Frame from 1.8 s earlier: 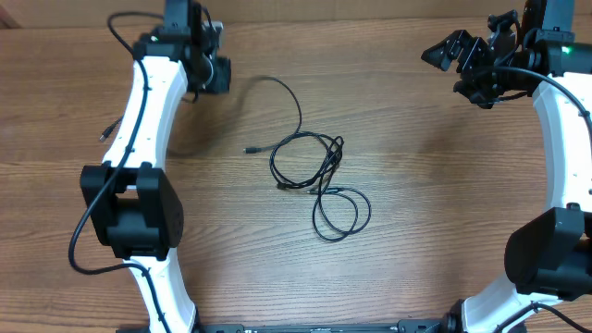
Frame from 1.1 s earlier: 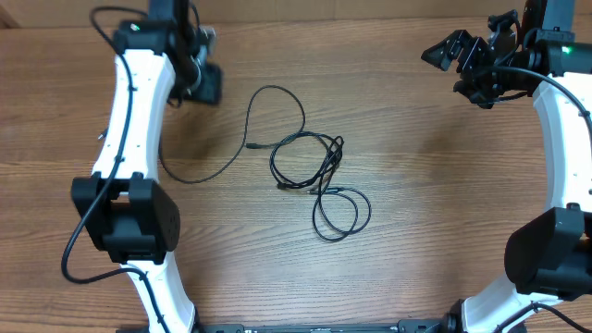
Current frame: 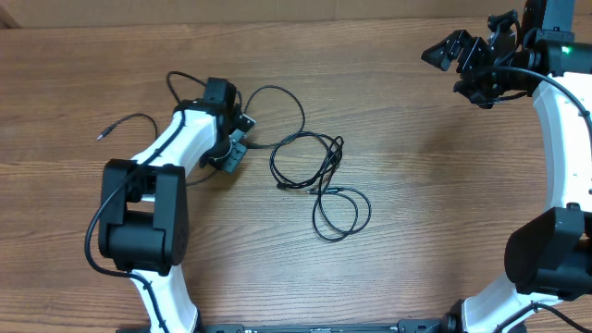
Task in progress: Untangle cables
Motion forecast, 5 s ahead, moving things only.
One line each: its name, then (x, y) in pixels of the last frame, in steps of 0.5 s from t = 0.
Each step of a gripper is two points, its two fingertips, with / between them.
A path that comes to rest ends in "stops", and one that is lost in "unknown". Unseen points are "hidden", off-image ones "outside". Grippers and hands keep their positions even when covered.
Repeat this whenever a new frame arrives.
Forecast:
short thin black cable: (213, 137) (205, 124) (203, 113) (205, 128) (205, 128) (205, 128) (205, 128) (205, 128) (205, 128) (205, 123) (222, 105)
robot's left gripper: (223, 163)/(223, 163) (196, 148)/(197, 148) (203, 65)/(203, 65) (195, 68)/(199, 67) (170, 89)/(192, 82) (117, 161)/(149, 138) (129, 165)/(153, 146) (161, 176)/(172, 166) (149, 175)/(167, 159) (162, 170)/(162, 170) (179, 73)/(179, 73)

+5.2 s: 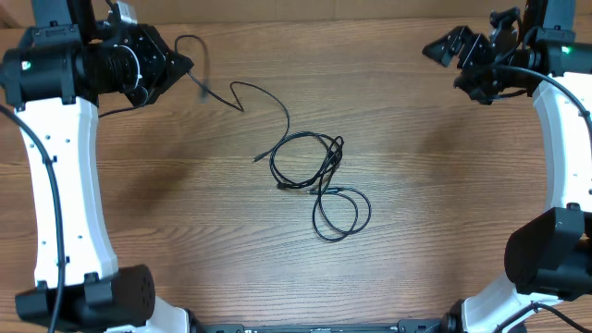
short thin black cable: (233, 94) (239, 98) (245, 102) (253, 106) (263, 110) (272, 114) (264, 120) (268, 119) (268, 93) (253, 56) (253, 63)
robot's left gripper: (190, 63)/(190, 63) (205, 45)/(205, 45) (209, 58)/(209, 57) (199, 61)/(199, 57) (167, 96)/(197, 71) (240, 96)/(267, 108) (231, 84)/(255, 98) (249, 96)/(252, 98) (245, 60)/(245, 60) outside outside
robot's right gripper: (427, 51)/(454, 78) (332, 95)/(357, 99) (239, 123)/(265, 93) (249, 102)/(249, 102) (265, 71)/(265, 71) (268, 63)/(268, 63) (262, 66)/(262, 66) (260, 59)/(260, 59) (319, 28)/(335, 70) (363, 70)/(400, 96) (381, 68)/(421, 92)

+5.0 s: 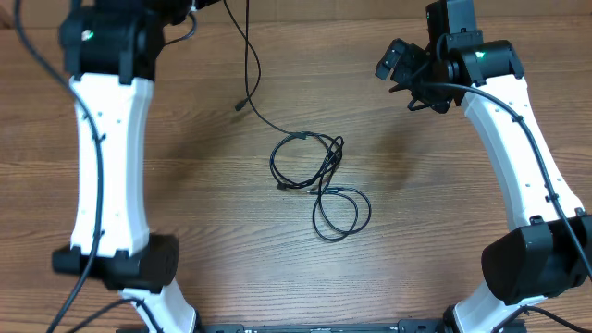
short thin black cable: (253, 63) (248, 37) (194, 53) (140, 69) (124, 72) (120, 72) (121, 70) (128, 60) (133, 61) stops
robot's left gripper: outside outside (23, 46)/(50, 18) (53, 77)/(72, 59) (150, 69)/(150, 69) (134, 114)/(135, 114) (145, 113)/(145, 113) (147, 94)/(147, 93) (122, 48)/(157, 22) (189, 88)/(230, 73) (233, 99)/(276, 93)

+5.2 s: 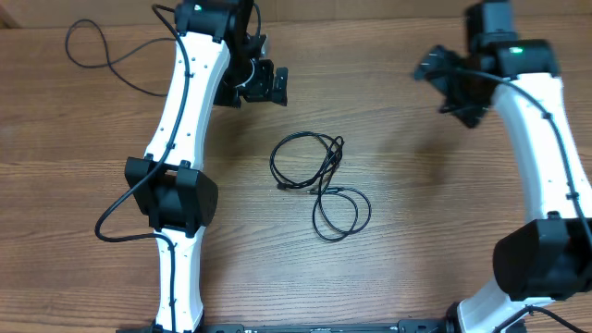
black cable with silver plug: (319, 181) (319, 181) (319, 181) (319, 181) (319, 181) (319, 182) (318, 183) (327, 156) (332, 149) stops
black cable with black plug: (322, 185) (322, 185) (322, 185) (322, 185) (322, 185) (322, 185) (321, 186) (332, 162) (339, 156) stops
robot's left gripper: (242, 106)/(285, 102) (259, 117)/(301, 114) (279, 136)/(315, 137) (306, 133)/(336, 133) (314, 135)/(344, 139) (312, 142)/(339, 143) (329, 152)/(329, 152) (324, 111)/(338, 112) (320, 120)/(340, 122) (341, 138)/(358, 139) (349, 124)/(367, 125)
robot's right gripper: (424, 78)/(459, 111) (458, 83)/(489, 120) stops

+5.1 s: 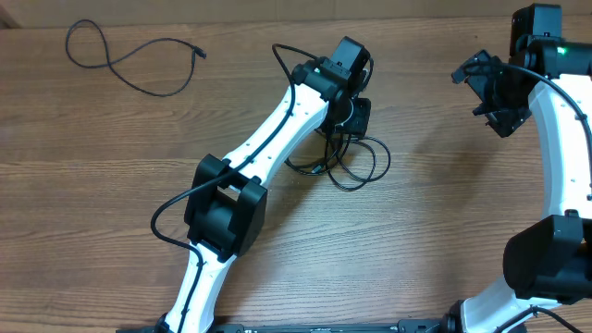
black cable with silver plug: (332, 149) (332, 149) (332, 147) (336, 145) (337, 122) (327, 106) (303, 122) (295, 130) (300, 127) (293, 119) (278, 114)
black cable with black plug: (339, 156) (339, 156) (339, 156) (342, 156) (348, 156) (364, 173) (357, 178) stops
robot's left gripper: (347, 126)/(366, 128) (358, 132)/(358, 132) (361, 96)/(389, 99) (350, 127)/(373, 130) (385, 65)/(385, 65) outside (272, 7)/(272, 7) (277, 46)/(278, 46) (293, 47)/(293, 47) (275, 40)/(276, 39) (252, 32)/(252, 32)
robot's right gripper: (458, 83)/(489, 120) (458, 83)/(489, 120) (458, 83)/(489, 120) (458, 83)/(489, 120) (458, 83)/(489, 120) (458, 83)/(489, 120) (458, 83)/(489, 120) (458, 82)/(489, 120) (406, 77)/(434, 111) (323, 114)/(359, 118) (333, 122)/(367, 108)

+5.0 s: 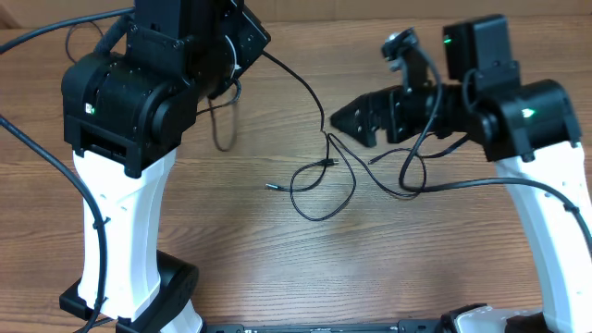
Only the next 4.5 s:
black cable with silver plug: (278, 114) (289, 120) (300, 128) (324, 116) (339, 107) (339, 106) (339, 104) (334, 104) (323, 104) (313, 104)
robot's left gripper: (252, 32)/(252, 32) (274, 39)/(274, 39) (230, 51)/(274, 24) (231, 59)/(291, 42) (237, 32)/(298, 47) (278, 13)/(323, 49) (292, 19)/(317, 39) (309, 30)/(311, 31) (293, 21)/(294, 22) (251, 31)/(251, 31)
robot's right gripper: (333, 122)/(367, 108) (308, 113)/(323, 101) (310, 79)/(310, 79) (327, 36)/(327, 36) (340, 25)/(340, 25) (336, 16)/(336, 16) (352, 7)/(352, 7) (352, 7)/(352, 7) (408, 26)/(432, 54) (435, 67)/(483, 109)

